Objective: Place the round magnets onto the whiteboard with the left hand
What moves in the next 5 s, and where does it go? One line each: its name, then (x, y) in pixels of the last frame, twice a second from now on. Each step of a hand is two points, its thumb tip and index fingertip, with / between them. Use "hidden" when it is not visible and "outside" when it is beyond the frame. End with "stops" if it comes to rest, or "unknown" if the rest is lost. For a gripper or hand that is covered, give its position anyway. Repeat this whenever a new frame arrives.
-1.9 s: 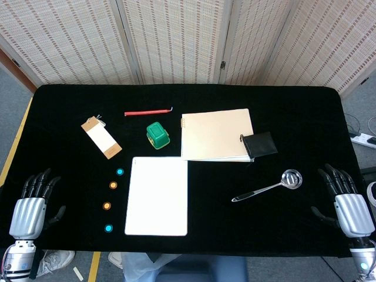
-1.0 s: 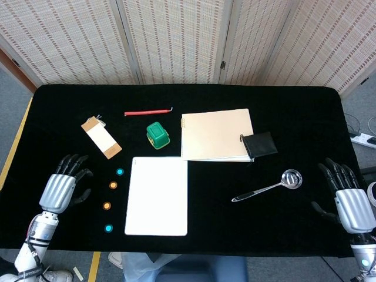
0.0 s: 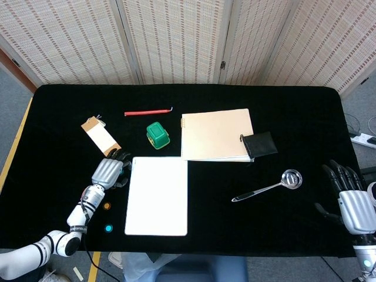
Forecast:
blue round magnet: (120, 172) (120, 172) (120, 172) (120, 171) (133, 176) (147, 180) stops
left robot hand: (127, 179)/(130, 169) (121, 177)/(123, 167) (120, 176)/(122, 167) (119, 176)/(122, 167) (132, 181)/(136, 172) (143, 184)/(151, 167) (131, 192)/(137, 180) (115, 215)/(121, 204) (106, 231)/(113, 220) (106, 234)/(112, 223) (107, 233)/(112, 224)

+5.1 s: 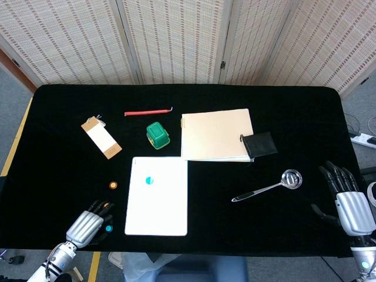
blue round magnet: (109, 228) (108, 228) (117, 214) (134, 187) (137, 177) (138, 180) stops
orange round magnet: (113, 185) (113, 185) (113, 185) hidden hidden hidden hidden (113, 185) (113, 185) (113, 186) (122, 187)
left robot hand: (107, 233)/(112, 224) (107, 232)/(111, 223) (115, 219)/(119, 210) (132, 193)/(137, 183) (136, 182)/(140, 173) (136, 184)/(141, 173) (130, 186)/(136, 173) (112, 189)/(116, 179) (113, 191)/(116, 180) (113, 190)/(115, 182) (121, 192)/(123, 184)
right robot hand: (312, 204)/(320, 167) (312, 205)/(320, 167) (314, 204)/(322, 167) (314, 204)/(323, 167) stops

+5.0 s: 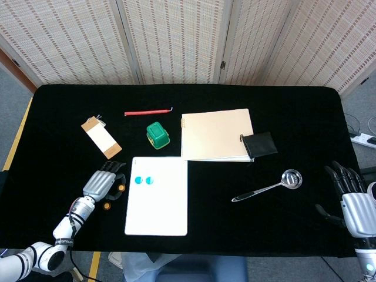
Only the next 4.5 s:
orange round magnet: (122, 187) (133, 194) (136, 196) (136, 196) (136, 196) (136, 196) (136, 196) (136, 196) hidden hidden
orange round magnet: (107, 206) hidden hidden (107, 206) (107, 206) (107, 206) (107, 206) (122, 198) (146, 196) (147, 197)
left robot hand: (121, 192)/(123, 184) (133, 200)/(137, 190) (134, 201)/(140, 189) (120, 203)/(126, 190) (106, 211)/(111, 201) (106, 211)/(110, 202) (107, 211)/(110, 202) (122, 203)/(126, 194) (146, 201)/(151, 193) (147, 202)/(152, 194)

